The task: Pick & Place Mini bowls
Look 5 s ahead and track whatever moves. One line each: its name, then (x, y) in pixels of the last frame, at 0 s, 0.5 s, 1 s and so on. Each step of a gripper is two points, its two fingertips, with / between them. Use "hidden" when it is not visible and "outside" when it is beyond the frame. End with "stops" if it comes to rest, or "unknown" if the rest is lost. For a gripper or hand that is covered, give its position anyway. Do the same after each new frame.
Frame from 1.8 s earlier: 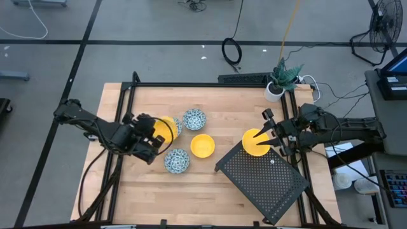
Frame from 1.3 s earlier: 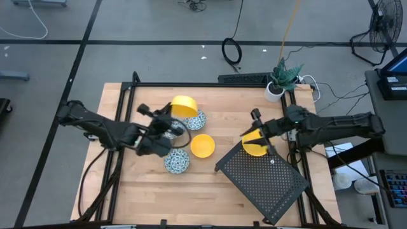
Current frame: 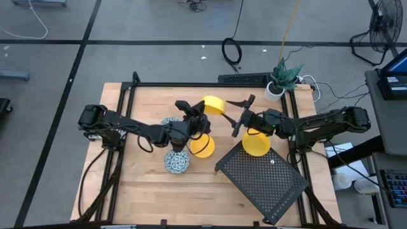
yellow mini bowl: (213, 106) (217, 104) (218, 103) (218, 102) (227, 107) (237, 112) (245, 120) (252, 129) (258, 138) (260, 137) (261, 135)
robot's left gripper: (205, 101)/(205, 101) (211, 104)/(211, 104) (205, 103)/(211, 112) (194, 117)/(195, 132) (168, 109)/(169, 123) stops
robot's right gripper: (221, 111)/(227, 101) (228, 97)/(228, 96) (228, 93)/(228, 93) (226, 91)/(226, 91) (238, 74)/(238, 74) (238, 91)/(238, 91) (249, 113)/(249, 113) (255, 125)/(255, 125) (261, 128)/(261, 128) stops

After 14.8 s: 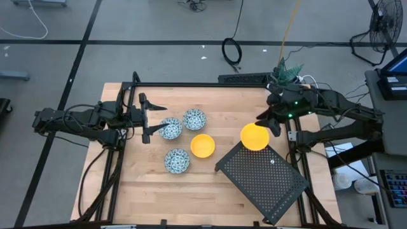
robot's left gripper: (168, 109)/(169, 123) (168, 109)/(169, 123) (168, 108)/(169, 122) (168, 103)/(171, 117) (188, 121)/(192, 132) (191, 134)/(198, 142) (185, 138)/(193, 144) (186, 139)/(194, 145) (186, 137)/(194, 143) (191, 139)/(195, 142) (192, 140)/(193, 141)
robot's right gripper: (256, 123)/(257, 119) (236, 133)/(236, 128) (243, 143)/(241, 137) (254, 142)/(252, 135) (258, 140)/(256, 134) stops

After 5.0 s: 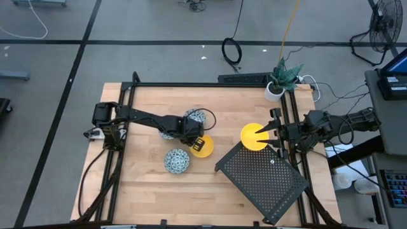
yellow mini bowl: (202, 146) (202, 139) (202, 131) (211, 120) (214, 107) (217, 108) (219, 110) (221, 113) (225, 120) (232, 128) (243, 126)
robot's left gripper: (192, 140)/(193, 141) (190, 137)/(190, 137) (189, 124)/(190, 124) (205, 110)/(205, 110) (205, 99)/(205, 99) (208, 102)/(208, 102) (209, 106)/(209, 106) (211, 113)/(214, 117) (208, 122)/(212, 128) (201, 132)/(202, 139) (188, 108)/(189, 114)
robot's right gripper: (258, 140)/(257, 133) (258, 140)/(256, 133) (257, 140)/(256, 134) (254, 142)/(252, 135) (237, 129)/(238, 121) (224, 120)/(231, 106) (225, 110)/(230, 102) (229, 104)/(229, 104) (231, 105)/(231, 105) (238, 115)/(238, 115) (249, 111)/(249, 111)

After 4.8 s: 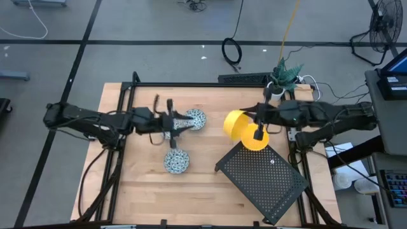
yellow mini bowl: (237, 125) (252, 128) (256, 132) (256, 136) (256, 140) (256, 143) stops
robot's left gripper: (195, 119)/(195, 126) (186, 103)/(187, 109) (185, 102)/(187, 108) (185, 102)/(187, 108) (185, 103)/(187, 109) (185, 103)/(187, 109) (185, 103)/(187, 109) (186, 107)/(188, 112) (175, 142)/(176, 147) (161, 153)/(164, 157) (160, 158)/(164, 161)
robot's right gripper: (241, 111)/(241, 111) (256, 117)/(256, 117) (261, 120)/(261, 120) (261, 128)/(261, 128) (260, 132)/(260, 131) (259, 134)/(261, 129) (261, 132)/(263, 126) (248, 132)/(248, 124) (252, 132)/(251, 124) stops

